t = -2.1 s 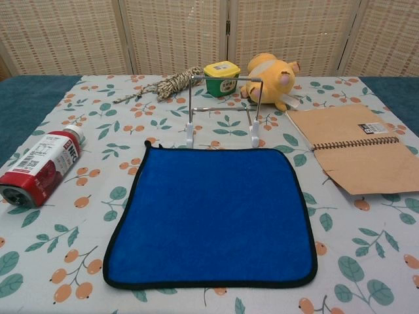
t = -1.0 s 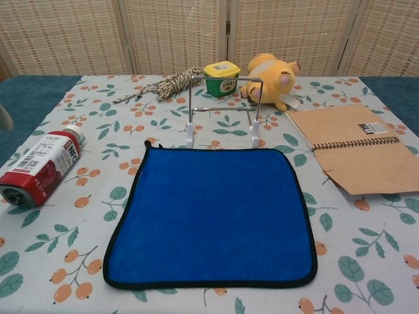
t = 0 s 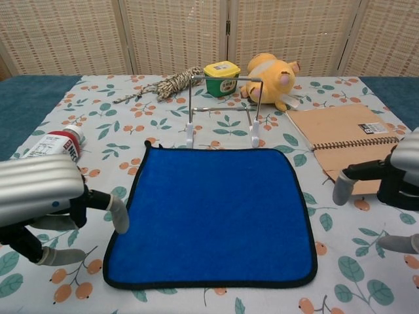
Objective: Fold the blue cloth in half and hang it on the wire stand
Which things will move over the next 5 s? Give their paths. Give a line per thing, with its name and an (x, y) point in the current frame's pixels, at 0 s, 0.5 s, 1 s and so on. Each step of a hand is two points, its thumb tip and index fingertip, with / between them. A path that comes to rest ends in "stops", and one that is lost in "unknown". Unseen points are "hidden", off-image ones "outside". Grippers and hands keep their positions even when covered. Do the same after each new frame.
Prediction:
blue and grey cloth: (213, 215) (213, 215) (213, 215) (214, 215) (214, 215) (214, 215) (214, 215) (213, 215) (212, 214) (212, 211) (214, 197)
left robot hand: (84, 255)/(122, 231) (92, 277)/(132, 254) (102, 277)/(136, 258) (111, 274)/(132, 265) (114, 273)/(125, 269) (115, 274)/(126, 270) (114, 272)/(125, 269) (112, 272)/(123, 268) (113, 270)/(123, 266) (119, 255)/(127, 251) (134, 204)/(141, 201)
right robot hand: (379, 242)/(338, 202) (372, 248)/(332, 210) (375, 251)/(334, 213) (374, 253)/(334, 216) (361, 270)/(322, 234) (336, 273)/(301, 241) (322, 276)/(288, 246) (309, 272)/(280, 247) (296, 264)/(283, 250) (293, 254)/(291, 246) (291, 211)/(291, 204)

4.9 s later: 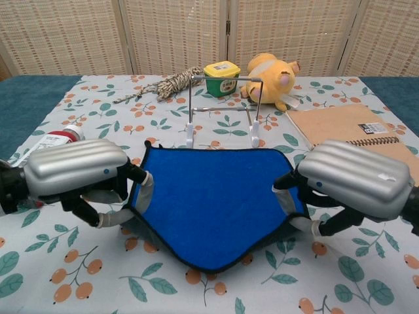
blue and grey cloth: (214, 200) (216, 186) (218, 177) (220, 169) stops
left robot hand: (132, 213)/(139, 210) (143, 168)/(149, 164) (150, 145)/(155, 140) (149, 139)/(152, 135) (150, 140)/(154, 136) (152, 142)/(157, 135) (149, 144)/(159, 133) (137, 140)/(154, 116) (119, 126)/(138, 90) (96, 120)/(116, 80) (89, 121)/(109, 81)
right robot hand: (291, 221)/(291, 214) (291, 170)/(290, 164) (290, 153)/(291, 148) (291, 147)/(292, 141) (289, 148)/(291, 143) (282, 150)/(283, 144) (283, 154)/(276, 140) (290, 152)/(273, 125) (299, 134)/(278, 103) (302, 157)/(277, 130) (297, 171)/(272, 147)

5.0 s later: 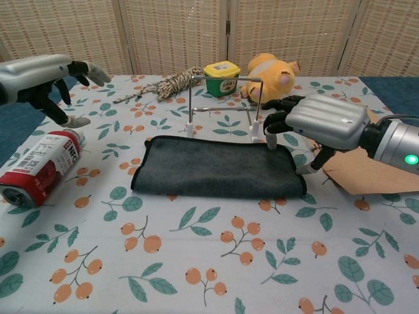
blue and grey cloth: (218, 168) (218, 168) (218, 168) (218, 168) (217, 168) (214, 168) (216, 169) (217, 169) (217, 163) (228, 146) (286, 102)
left robot hand: (89, 121)/(109, 81) (89, 123)/(109, 82) (88, 125)/(108, 85) (88, 127)/(107, 86) (86, 129)/(107, 89) (86, 131)/(107, 90) (88, 134)/(108, 94) (88, 136)/(110, 97) (86, 128)/(106, 90) (82, 122)/(102, 82) (81, 120)/(102, 79)
right robot hand: (297, 171)/(272, 147) (304, 173)/(281, 150) (299, 178)/(277, 156) (290, 176)/(266, 156) (280, 173)/(261, 156) (274, 164)/(262, 152) (278, 170)/(271, 161) (282, 175)/(276, 167) (282, 150)/(273, 140) (286, 103)/(277, 91) (310, 19)/(302, 16)

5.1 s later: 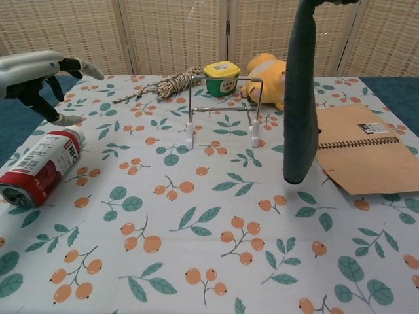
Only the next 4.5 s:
blue and grey cloth: (301, 92) (272, 92) (242, 86) (232, 79) (231, 77) (229, 75) (228, 84) (228, 103) (228, 107) (228, 107)
left robot hand: (81, 120)/(102, 78) (78, 121)/(99, 80) (71, 123)/(92, 82) (69, 126)/(90, 86) (68, 129)/(89, 89) (66, 132)/(86, 92) (62, 133)/(83, 93) (61, 133)/(82, 93) (55, 132)/(76, 91) (47, 127)/(69, 84)
right robot hand: (316, 1)/(308, 0) (297, 13)/(289, 2) (259, 14)/(251, 2) (243, 12)/(234, 1) (235, 12)/(226, 1) (223, 14)/(216, 3) (220, 27)/(213, 6) (222, 45)/(212, 4) (231, 32)/(224, 1) (281, 19)/(271, 0)

